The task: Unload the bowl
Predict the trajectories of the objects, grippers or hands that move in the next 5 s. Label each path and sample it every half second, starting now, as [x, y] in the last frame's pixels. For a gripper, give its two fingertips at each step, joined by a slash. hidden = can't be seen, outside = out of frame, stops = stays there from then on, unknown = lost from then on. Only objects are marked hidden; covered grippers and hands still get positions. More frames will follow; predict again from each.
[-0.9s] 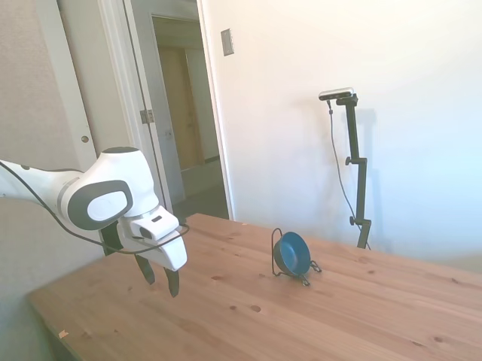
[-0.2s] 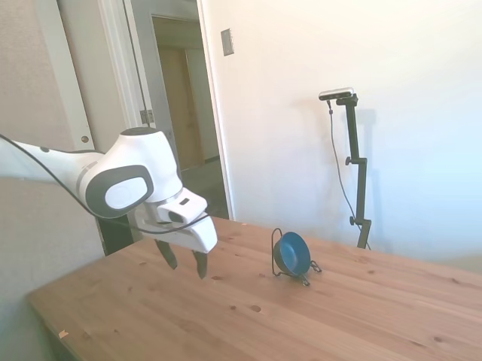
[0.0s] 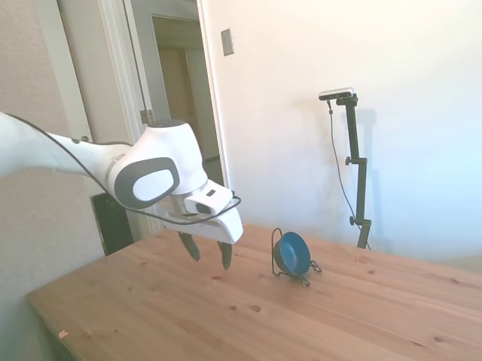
gripper: [227, 266]/[200, 258] [262, 246]/[234, 240] [272, 245]/[244, 239] [282, 248]/[253, 243] [293, 248]/[264, 242] [291, 251]/[263, 247] [291, 254]/[263, 251] [289, 251]/[262, 250] [285, 253]/[268, 252] [281, 254]/[275, 253] [282, 252]/[281, 252]

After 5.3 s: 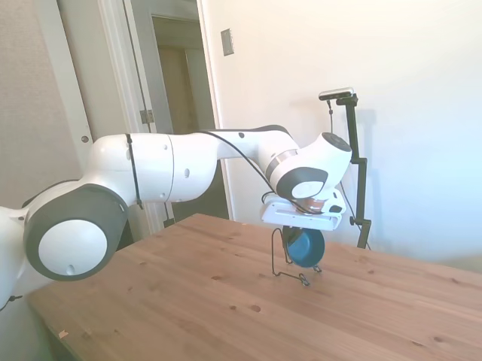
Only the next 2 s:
blue bowl: [305, 247] [289, 237] [260, 244] [225, 276] [212, 293]
gripper: [286, 243]/[286, 243] [278, 230]/[278, 230] [243, 235]/[243, 235] [199, 277]/[199, 277] [191, 293]/[191, 293]

